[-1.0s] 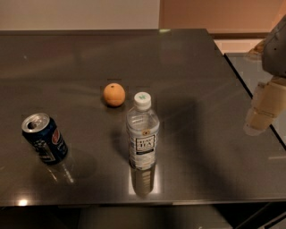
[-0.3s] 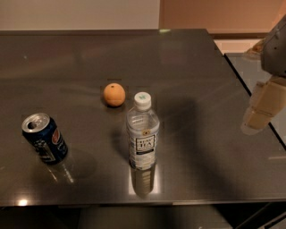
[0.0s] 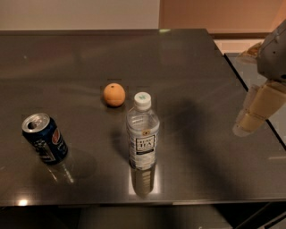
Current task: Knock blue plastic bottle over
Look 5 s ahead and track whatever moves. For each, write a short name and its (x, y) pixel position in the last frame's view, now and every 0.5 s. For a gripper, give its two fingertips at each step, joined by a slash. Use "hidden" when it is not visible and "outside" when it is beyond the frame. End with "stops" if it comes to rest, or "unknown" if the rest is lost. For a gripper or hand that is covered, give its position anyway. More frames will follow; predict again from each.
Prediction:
clear plastic tea bottle: (143, 133) (143, 133) (143, 133) (143, 133) (143, 133) (143, 133) (143, 133) (146, 127) (157, 116) (174, 109) (188, 108)
robot gripper: (238, 133)/(237, 58) (214, 139)/(212, 65) (192, 147)/(188, 73) (177, 155)/(169, 82) (164, 157)/(157, 89) (153, 157)/(149, 94) (138, 145)/(140, 112) (139, 137)/(142, 109) (149, 123)/(151, 103) (166, 114)/(167, 95) (179, 113)/(178, 94)

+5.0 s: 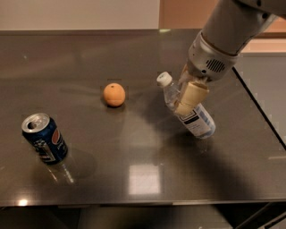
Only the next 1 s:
clear plastic tea bottle: (188, 108) (189, 111) (190, 114)
robot gripper: (179, 113)/(178, 94) (180, 117)/(179, 98) (181, 120)/(181, 101)

